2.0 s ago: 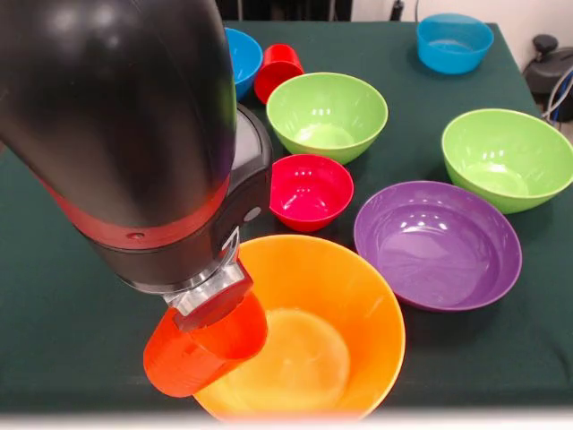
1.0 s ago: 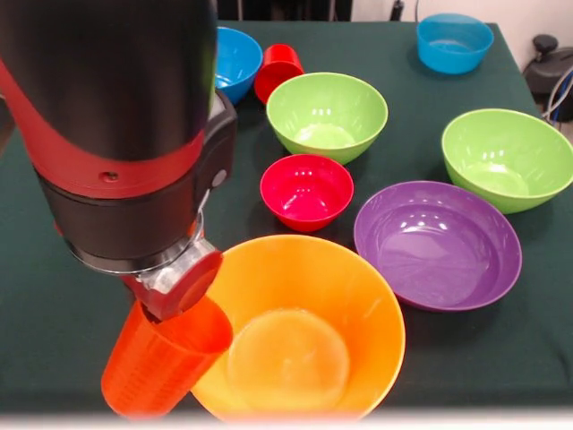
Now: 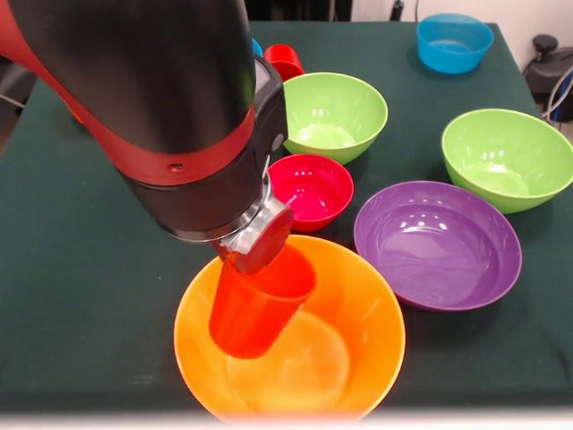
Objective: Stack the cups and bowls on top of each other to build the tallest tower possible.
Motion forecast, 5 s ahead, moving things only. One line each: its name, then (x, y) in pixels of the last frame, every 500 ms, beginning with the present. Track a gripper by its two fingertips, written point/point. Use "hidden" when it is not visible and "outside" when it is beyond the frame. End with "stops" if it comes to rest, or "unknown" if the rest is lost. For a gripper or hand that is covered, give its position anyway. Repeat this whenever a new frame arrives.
orange plastic cup: (261, 297) (289, 277) (303, 263) (299, 246) (288, 235) (278, 241) (266, 259) (263, 276) (274, 289) (289, 298) (304, 305)
robot gripper: (226, 270)/(240, 276) (253, 252)/(268, 258) (267, 239)/(281, 246) (263, 226)/(277, 232) (250, 218)/(265, 224) (241, 223)/(255, 229) (230, 240)/(244, 246) (225, 257)/(240, 264) (236, 272)/(250, 278) (250, 281)/(265, 288) (265, 290)/(279, 297)

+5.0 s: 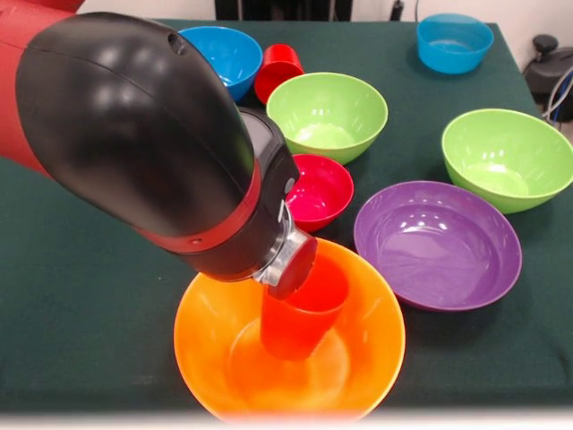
orange plastic cup: (304, 305) (305, 310) (305, 310) (308, 305) (310, 303) (304, 304) (281, 306) (282, 307) (285, 307) (281, 310) (283, 314)
robot gripper: (265, 290)/(279, 297) (268, 295)/(282, 301) (268, 295)/(282, 301) (270, 291)/(284, 297) (271, 289)/(285, 295) (266, 290)/(280, 297) (244, 293)/(258, 300) (245, 294)/(259, 300) (247, 294)/(261, 300) (243, 298)/(257, 304) (246, 302)/(260, 308)

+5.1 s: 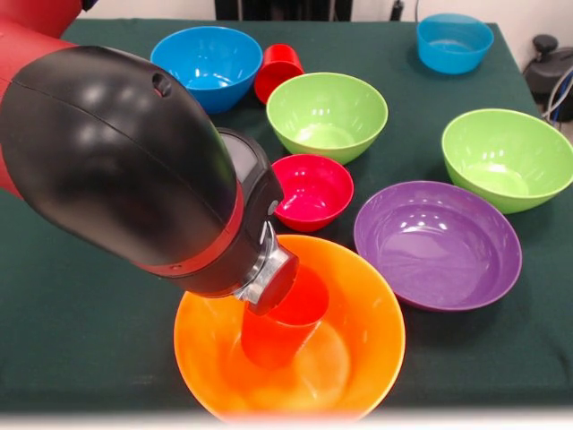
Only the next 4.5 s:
orange plastic cup: (284, 315) (284, 315) (289, 318) (299, 324) (308, 329) (308, 330) (306, 330) (297, 334) (287, 338) (286, 340)
robot gripper: (247, 303)/(261, 309) (248, 304)/(263, 310) (253, 306)/(267, 312) (263, 312)/(278, 318) (272, 316)/(287, 322) (273, 316)/(287, 322) (271, 315)/(289, 323) (262, 311)/(297, 323) (252, 309)/(305, 326) (250, 314)/(303, 331)

